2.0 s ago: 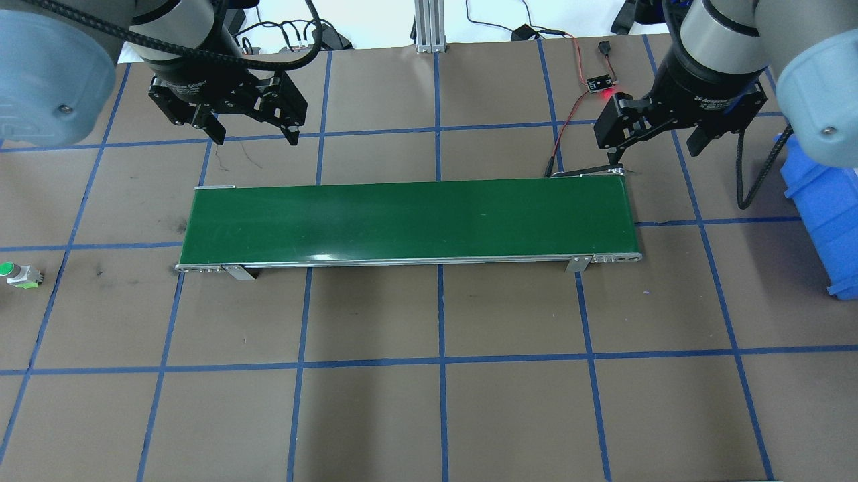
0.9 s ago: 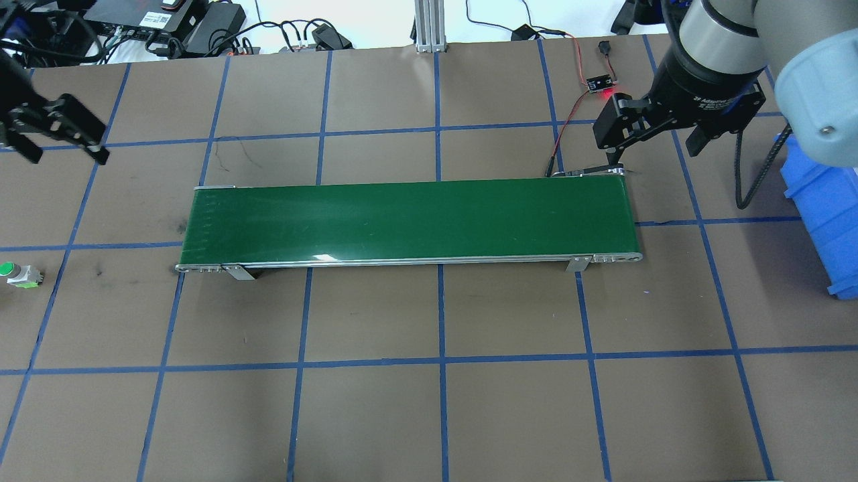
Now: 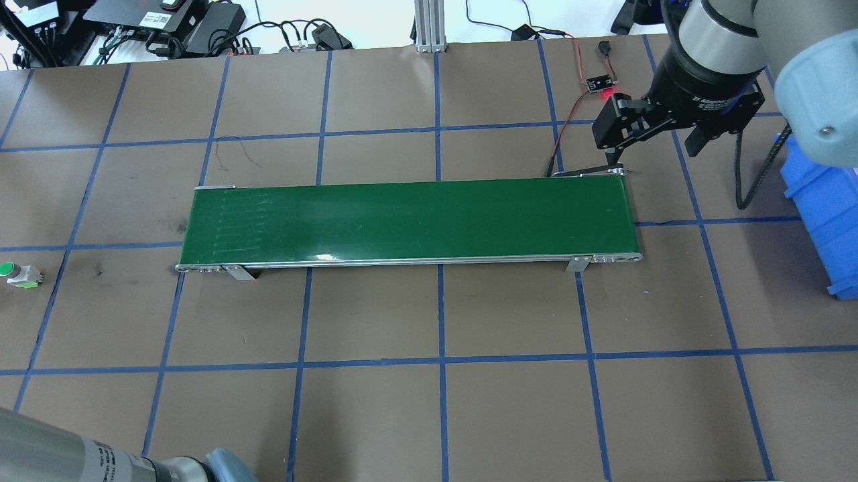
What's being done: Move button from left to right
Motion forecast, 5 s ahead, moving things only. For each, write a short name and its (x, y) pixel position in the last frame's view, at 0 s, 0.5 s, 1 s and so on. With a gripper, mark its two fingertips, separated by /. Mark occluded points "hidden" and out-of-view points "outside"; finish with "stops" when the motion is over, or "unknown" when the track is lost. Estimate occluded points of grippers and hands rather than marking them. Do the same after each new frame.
green push button with white body: (20, 274) (20, 274) (20, 274) (20, 274) (20, 274) (18, 274) (8, 262) (51, 211) (115, 183) (168, 186) (192, 199)
robot's left gripper: outside outside/(3, 251) outside/(28, 268) outside/(33, 273) (2, 278)/(30, 278) (20, 279)/(20, 279) (1, 269)/(1, 269) (36, 211)/(36, 211) (128, 183)/(128, 183) (175, 185)/(175, 185) (185, 201)/(210, 204)

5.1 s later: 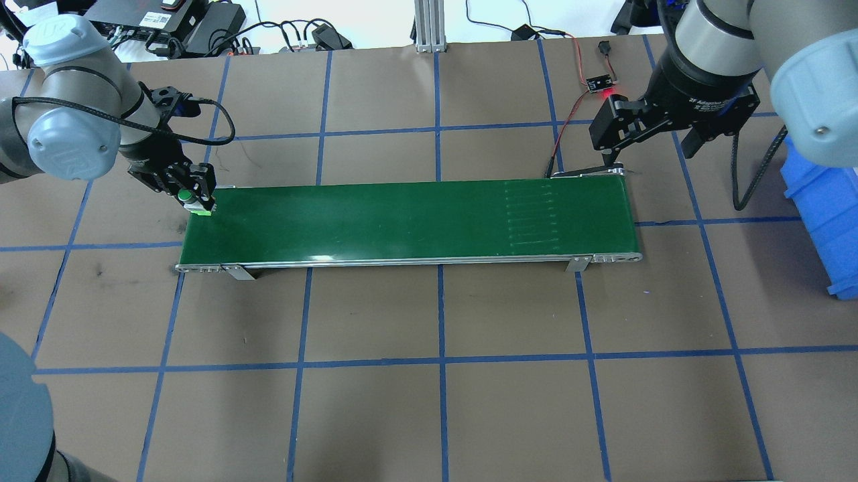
green push button with white body: (196, 202) (226, 208) (255, 208) (285, 206) (317, 205) (349, 204) (381, 203) (411, 202) (445, 202) (475, 201) (507, 199)
robot's left gripper: (182, 201)/(215, 204) (178, 208)/(225, 208) (190, 226)/(247, 220) (120, 189)/(195, 179) (89, 172)/(171, 161) (91, 163)/(173, 151) (92, 161)/(173, 150) (75, 162)/(161, 151) (70, 163)/(158, 152) (68, 165)/(157, 153) (67, 170)/(156, 160)
robot's right gripper: (609, 159)/(683, 152) (609, 159)/(683, 152) (609, 155)/(683, 147) (598, 156)/(669, 148) (557, 172)/(620, 178) (501, 170)/(555, 188) (476, 157)/(524, 186) (443, 147)/(486, 183) (433, 170)/(476, 201) (459, 191)/(506, 209) (492, 189)/(541, 203)

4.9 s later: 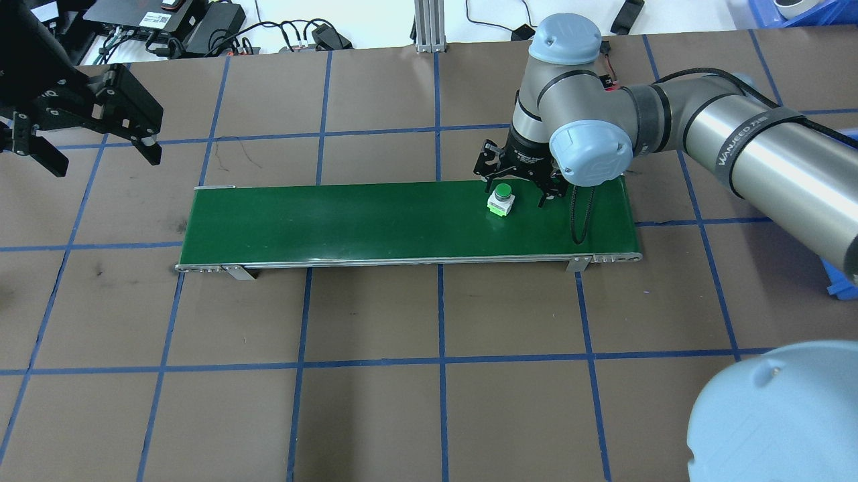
green push button with white body: (500, 199) (533, 198) (568, 196) (628, 168) (792, 141) hidden hidden hidden hidden hidden hidden
robot's left gripper: (66, 169)/(155, 158) (72, 173)/(159, 163) (78, 178)/(163, 173) (109, 190)/(186, 186) (132, 194)/(204, 190) (133, 197)/(205, 194) (132, 205)/(204, 202) (130, 207)/(204, 205) (125, 205)/(200, 203) (111, 206)/(190, 205) (86, 206)/(170, 207)
robot's right gripper: (490, 189)/(539, 203) (524, 200)/(524, 200) (567, 196)/(567, 196) (624, 165)/(624, 165) (778, 135)/(778, 135) outside outside outside outside outside (766, 100)/(846, 70)

